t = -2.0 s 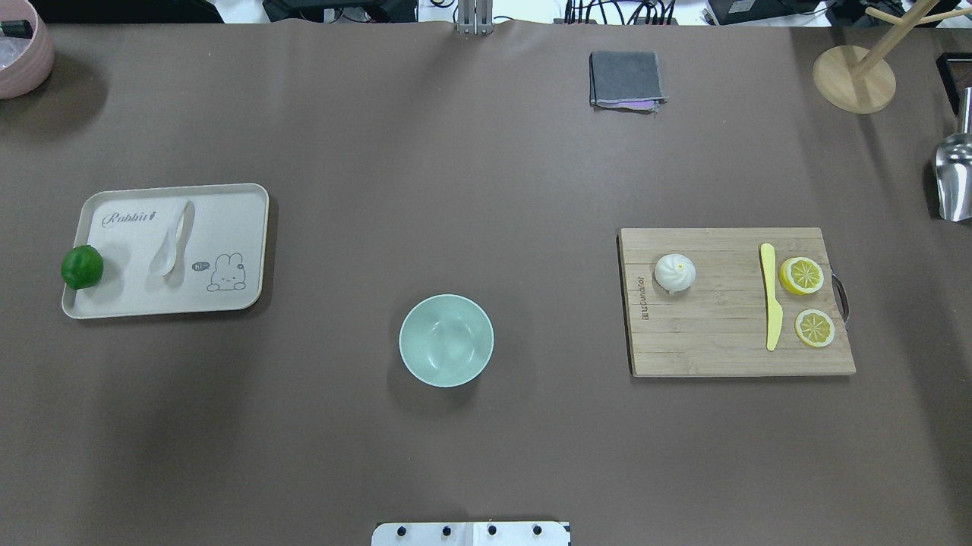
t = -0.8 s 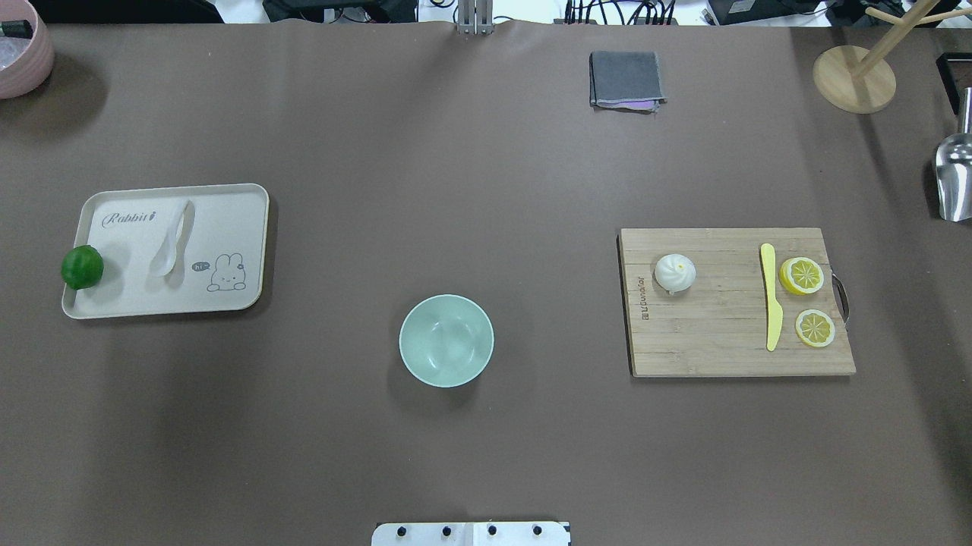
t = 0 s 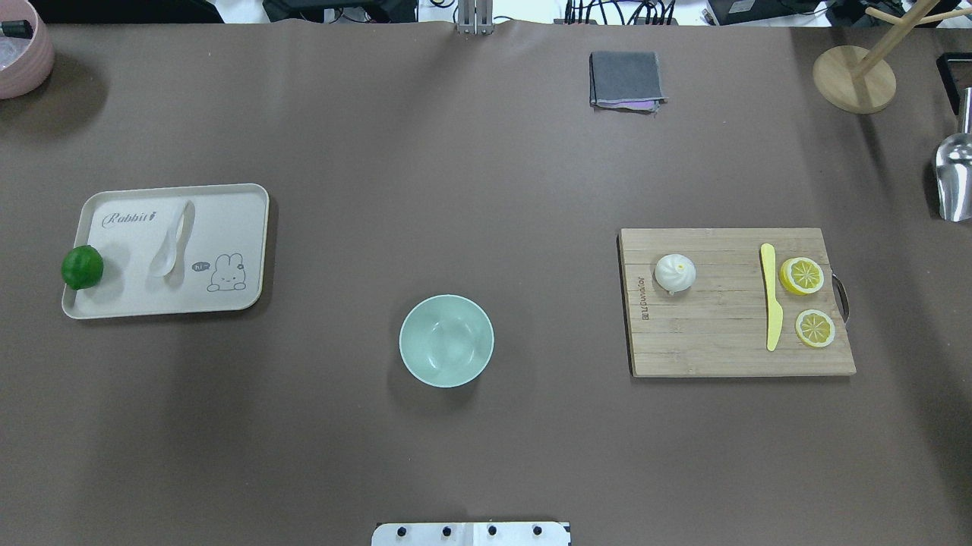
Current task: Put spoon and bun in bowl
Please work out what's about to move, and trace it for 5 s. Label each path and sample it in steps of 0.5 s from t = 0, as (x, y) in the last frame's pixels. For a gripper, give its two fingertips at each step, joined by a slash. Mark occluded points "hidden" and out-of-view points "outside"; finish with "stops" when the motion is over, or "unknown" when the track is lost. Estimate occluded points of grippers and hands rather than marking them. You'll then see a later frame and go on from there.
white soup spoon: (170, 241) (170, 241) (170, 241) (170, 241) (170, 241) (170, 241) (167, 239) (216, 233) (285, 227) (358, 255) (418, 309)
robot's left gripper: outside (5, 147)/(55, 162) (93, 181)/(145, 191) (139, 195)/(180, 203) (156, 208)/(188, 214) (161, 216)/(187, 222) (172, 217)/(180, 218) (192, 202)/(200, 203) (279, 197)/(288, 196) (357, 230)/(365, 228) (416, 278)/(425, 276)
robot's right gripper: outside (911, 202)/(968, 198) (806, 210)/(864, 214) (783, 211)/(841, 215) stops

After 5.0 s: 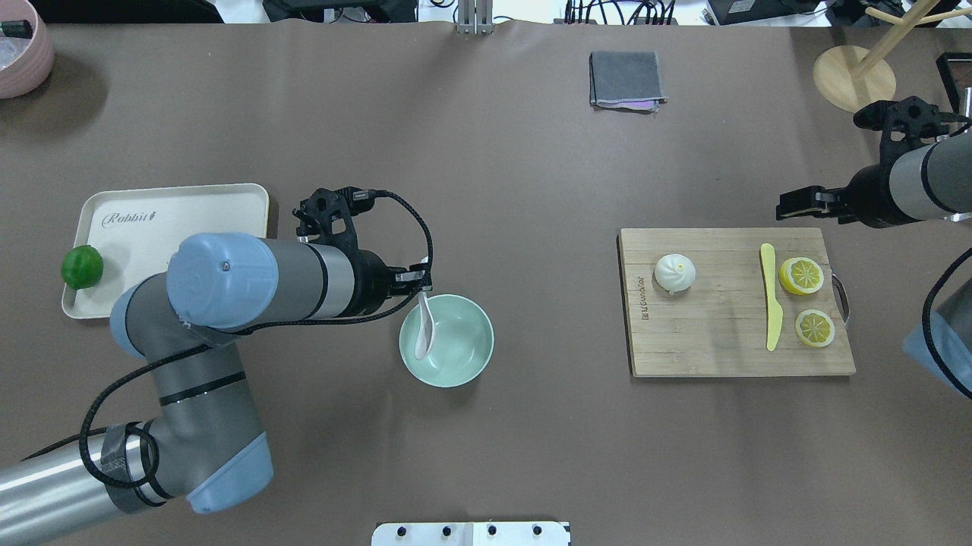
white soup spoon: (424, 314) (445, 343) (444, 341) (437, 325) stops
robot's left gripper: (419, 282)/(428, 281) (442, 316)/(451, 315) (441, 312)/(450, 310) (432, 296)/(441, 295) (430, 296)/(441, 295) (405, 283)/(452, 281) (330, 233)/(384, 238) (217, 179)/(272, 199) (114, 156)/(168, 183) (61, 185)/(114, 211) (9, 198)/(63, 220)

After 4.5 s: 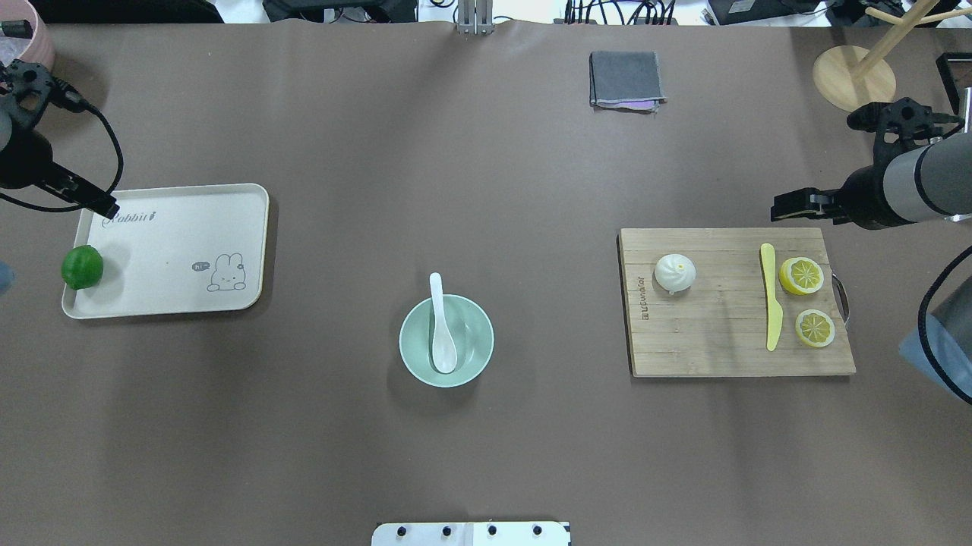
white steamed bun: (674, 273) (674, 273) (674, 273) (674, 273) (674, 273) (674, 273) (674, 273) (669, 271) (632, 261) hidden hidden
robot's left gripper: (61, 185)/(114, 211) (9, 198)/(63, 220) outside/(29, 232) stops
robot's right gripper: (775, 215)/(832, 217) (765, 220)/(823, 222) (742, 225)/(799, 227) (702, 239)/(760, 243) (644, 262)/(702, 264) (648, 273)/(703, 272) (654, 277)/(701, 275) (668, 275)/(682, 274) (629, 261)/(637, 261) (529, 286)/(536, 288) (463, 323)/(469, 325)

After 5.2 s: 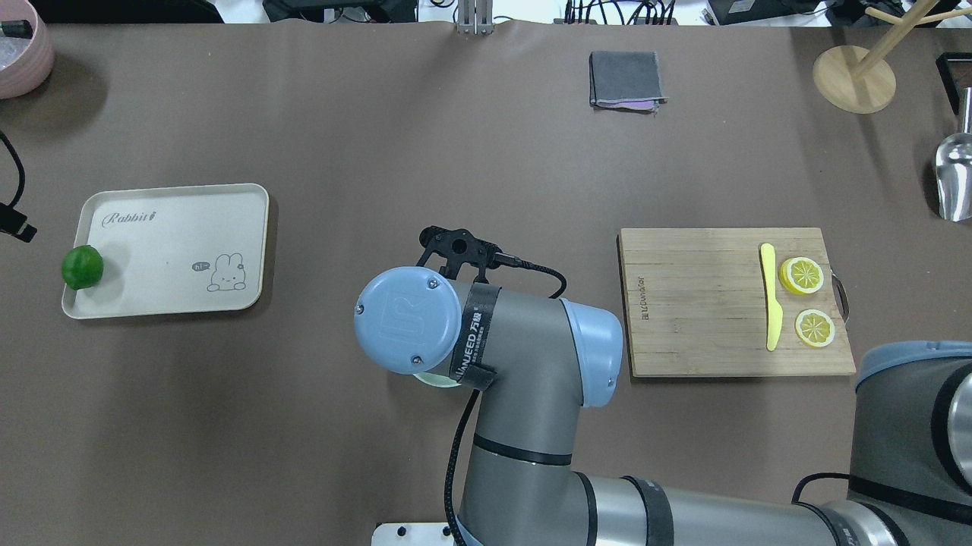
robot's left gripper: outside/(30, 235) outside/(30, 236) outside/(24, 244) outside outside outside stops
robot's right gripper: (453, 330)/(459, 332) (439, 335)/(463, 341) (451, 304)/(518, 313) (605, 238)/(674, 232) (793, 188)/(862, 172) outside outside outside stops

